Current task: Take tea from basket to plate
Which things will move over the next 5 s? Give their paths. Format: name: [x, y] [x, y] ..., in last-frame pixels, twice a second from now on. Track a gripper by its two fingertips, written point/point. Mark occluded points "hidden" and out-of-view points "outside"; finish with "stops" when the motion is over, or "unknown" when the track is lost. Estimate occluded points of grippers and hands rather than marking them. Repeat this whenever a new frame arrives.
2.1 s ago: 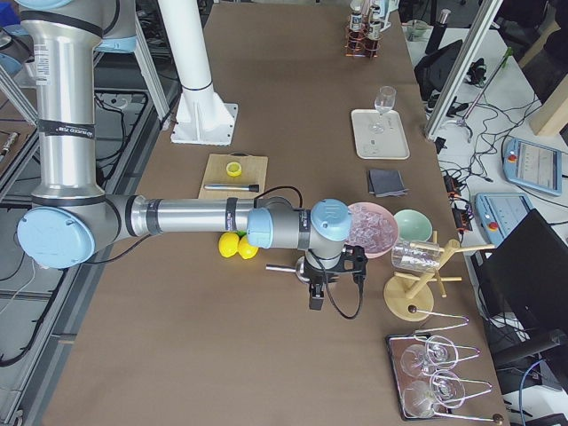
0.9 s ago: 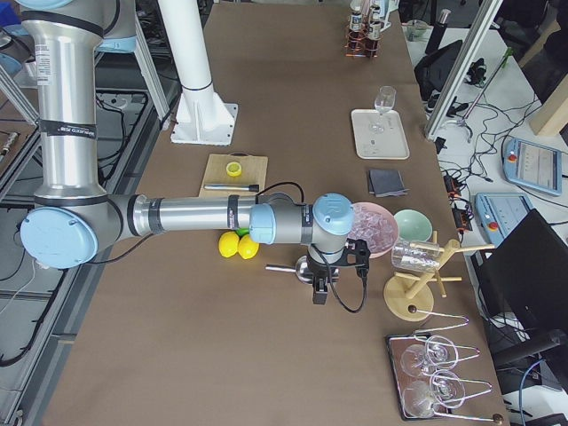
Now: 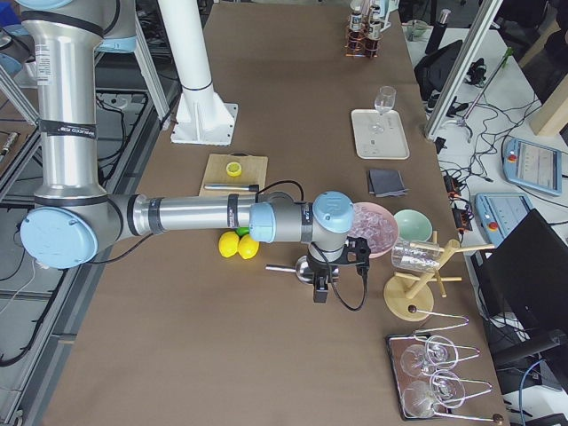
robot's left gripper: outside/[319, 5] outside/[319, 4] outside/[327, 0] outside outside outside outside outside outside outside outside
robot's right gripper: [317, 269]/[318, 299] [317, 269]/[317, 299] [318, 267]/[318, 297] [325, 248]/[329, 277] [332, 215]/[340, 240] [331, 176]/[344, 196] [328, 134]/[345, 151] [328, 115]/[347, 129] [332, 123]/[354, 132] [324, 112]/[346, 116] [319, 112]/[341, 114]

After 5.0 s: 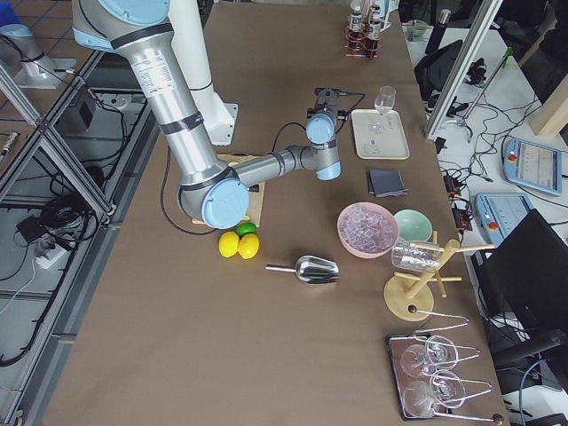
tea bottle with white cap: [373, 35] [371, 33] [369, 32] [366, 31] [353, 41] [343, 63] [334, 90] [330, 103] [329, 106] stops
copper wire basket: [363, 36] [361, 35] [358, 33] [355, 31] [341, 41] [329, 60] [320, 84] [315, 95] [314, 97] stops
tea bottle with white cap: [355, 29] [353, 27] [351, 24] [348, 23] [332, 32] [320, 53] [310, 78] [305, 91] [304, 93] stops
tea bottle with white cap: [369, 22] [367, 20] [366, 18] [363, 16] [348, 24] [337, 44] [329, 69] [324, 81] [324, 83] stops
robot's left gripper: outside outside outside outside outside [336, 16]/[341, 15] [324, 45]/[329, 44] [319, 55]/[324, 53] [318, 60]/[324, 58] stops
robot's right gripper: [319, 111]/[342, 113] [318, 107]/[340, 110] [320, 100]/[343, 104] [320, 100]/[343, 103] [319, 100]/[342, 104] [319, 102]/[342, 106] [319, 103]/[342, 107] [319, 103]/[342, 107] [318, 105]/[342, 108] stops

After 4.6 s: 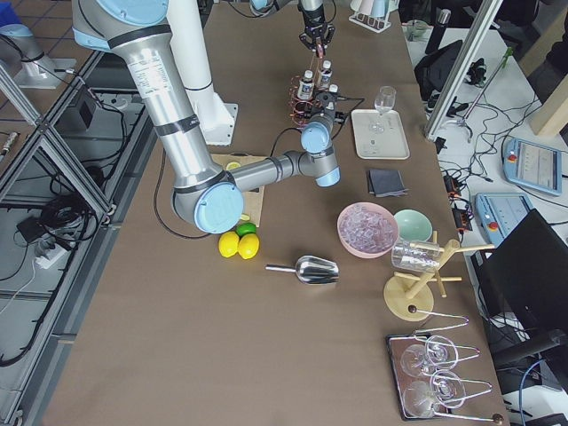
tea bottle with white cap: [328, 108] [328, 108] [327, 108] [327, 108] [327, 108] [326, 108] [326, 108] [326, 104] [327, 98] [342, 93] [363, 89]
copper wire basket: [312, 99] [312, 100] [311, 100] [311, 100] [311, 100] [311, 100] [311, 100] [311, 100] [311, 100] [316, 96] [321, 90]
tea bottle with white cap: [304, 96] [303, 96] [302, 97] [302, 97] [302, 97] [302, 97] [302, 97] [302, 97] [303, 97] [307, 92] [312, 85]
robot's right gripper: [316, 108]/[339, 112] [314, 107]/[337, 110] [311, 105]/[334, 109] [312, 93]/[333, 97] [314, 85]/[335, 90] [317, 88]/[337, 93] [321, 87]/[339, 92] [328, 87]/[337, 90] [332, 80]/[339, 83] [338, 63]/[346, 65] [360, 38]/[368, 41]

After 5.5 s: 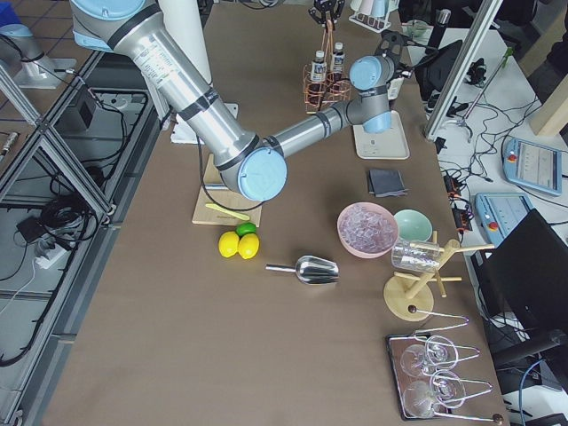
tea bottle with white cap: [384, 85] [382, 101] [379, 117] [376, 132] stops
copper wire basket: [328, 84] [334, 69] [339, 53] [346, 38] [354, 24] [360, 17] [362, 18] [363, 20] [365, 24] [367, 27] [369, 31]
tea bottle with white cap: [317, 78] [323, 62] [330, 45] [337, 29] [345, 16] [350, 9] [352, 11] [354, 13] [357, 18] [360, 22] [363, 25]
tea bottle with white cap: [336, 68] [342, 54] [348, 39] [354, 24] [361, 13] [366, 7] [368, 8] [370, 10] [373, 14] [376, 17] [378, 20]
robot's left gripper: [327, 38]/[332, 37] [342, 11]/[347, 9] [345, 3]/[350, 1] outside outside outside outside outside outside outside outside
robot's right gripper: [393, 61]/[401, 64] [401, 98]/[409, 101] [386, 106]/[393, 110] [382, 107]/[389, 111] [381, 106]/[388, 109] [375, 100]/[391, 110] [374, 100]/[393, 110] [377, 108]/[397, 119] [382, 138]/[399, 152] [381, 165]/[394, 183] [371, 202]/[380, 225]

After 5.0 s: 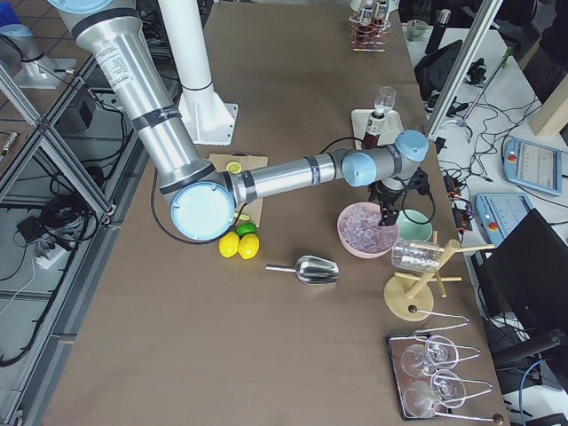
clear glass mug: [415, 256] [424, 269] [421, 263] [417, 256] [414, 252] [414, 254] stops
robot's left gripper: outside outside outside outside outside outside stops
robot's right gripper: [372, 200]/[382, 222] [343, 236]/[348, 263] [339, 235]/[342, 261] [320, 256]/[320, 284] [316, 272]/[314, 301] [319, 272]/[319, 301] [320, 271]/[320, 300] [320, 274]/[320, 303] stops

